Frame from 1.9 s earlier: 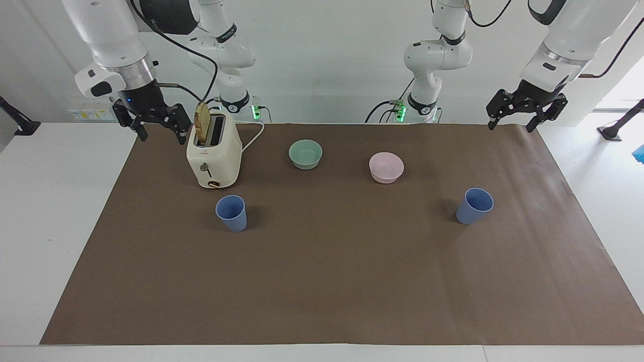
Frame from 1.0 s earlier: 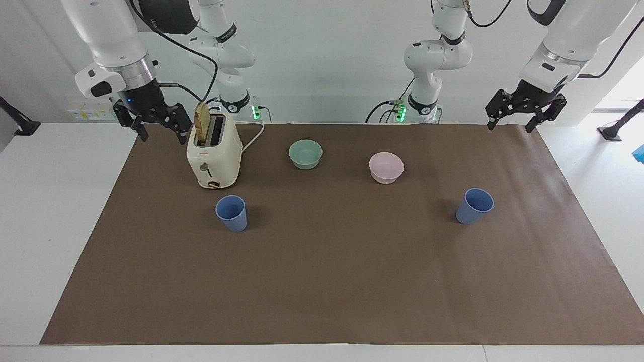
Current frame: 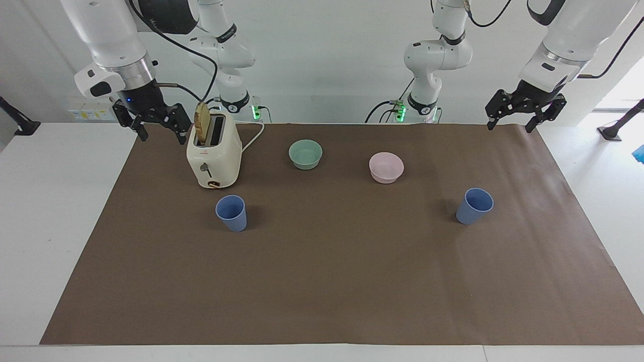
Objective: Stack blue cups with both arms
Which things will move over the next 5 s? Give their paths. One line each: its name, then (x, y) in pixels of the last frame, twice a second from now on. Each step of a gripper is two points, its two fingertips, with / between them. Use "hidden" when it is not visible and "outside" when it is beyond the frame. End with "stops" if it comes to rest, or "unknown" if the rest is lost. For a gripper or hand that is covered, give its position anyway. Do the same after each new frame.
blue cup: (474, 206) (474, 206) (474, 206) (474, 206) (474, 206) (474, 206) (474, 206) (474, 206) (478, 204) (452, 199) (387, 198)
robot's left gripper: (492, 128)/(527, 130) (492, 128)/(527, 130) (492, 128)/(527, 130) (492, 128)/(527, 130) (502, 156)/(535, 155) (499, 192)/(527, 188) (482, 205)/(508, 200) (484, 206)/(495, 204) (494, 206)/(496, 206) (468, 192)/(470, 191) (397, 191)/(398, 191)

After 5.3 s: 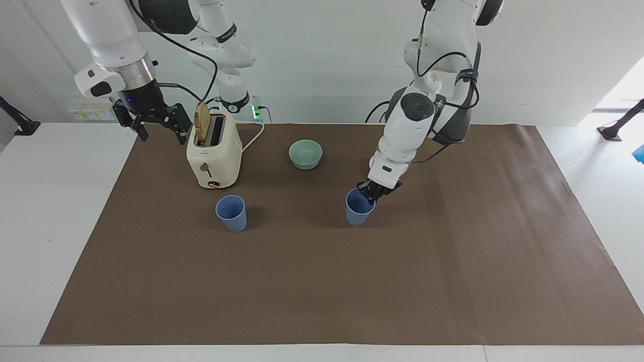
robot's left gripper: (370, 204)/(372, 204) (360, 207)/(361, 207) (358, 210)/(360, 210) (362, 210)/(382, 206) (414, 194)/(446, 192) (450, 159)/(484, 159) (473, 139)/(509, 139) (484, 135)/(520, 137) (482, 134)/(518, 136) (493, 125)/(530, 127) (489, 123)/(526, 125)
robot's right gripper: (147, 139)/(182, 142) (147, 139)/(182, 142) (147, 139)/(182, 142) (147, 139)/(182, 142) (157, 155)/(192, 157) (184, 192)/(216, 192) (197, 208)/(227, 207) (201, 208)/(230, 207) (203, 211)/(231, 210) (218, 213)/(225, 213) (222, 213)/(223, 213)

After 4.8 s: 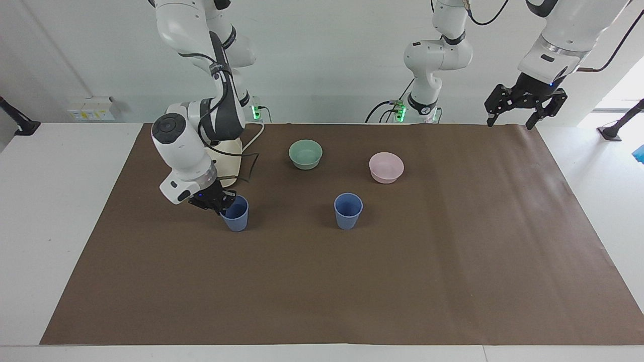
blue cup: (234, 213) (237, 213) (267, 194) (307, 187) (336, 183) (349, 195) (351, 193) (351, 195) (350, 200) (350, 204) (348, 207)
robot's right gripper: (221, 213)/(222, 213) (222, 207)/(224, 207) (252, 191)/(254, 191) (293, 184)/(294, 184) (320, 181)/(321, 181) (332, 192)/(334, 192) (336, 191)/(337, 191) (335, 194)/(337, 194) (335, 197)/(336, 197) (335, 201)/(337, 201) (330, 201)/(341, 201)

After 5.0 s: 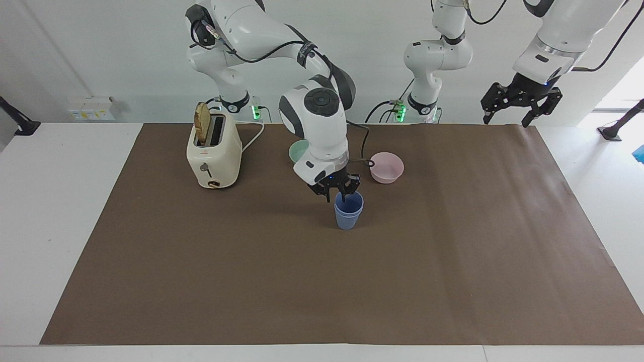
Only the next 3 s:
robot's right gripper: (330, 201)/(341, 201) (317, 201)/(344, 201) (263, 194)/(296, 196) (219, 181)/(254, 181) (187, 156)/(225, 156) (175, 139)/(214, 139) (140, 133)/(179, 134)

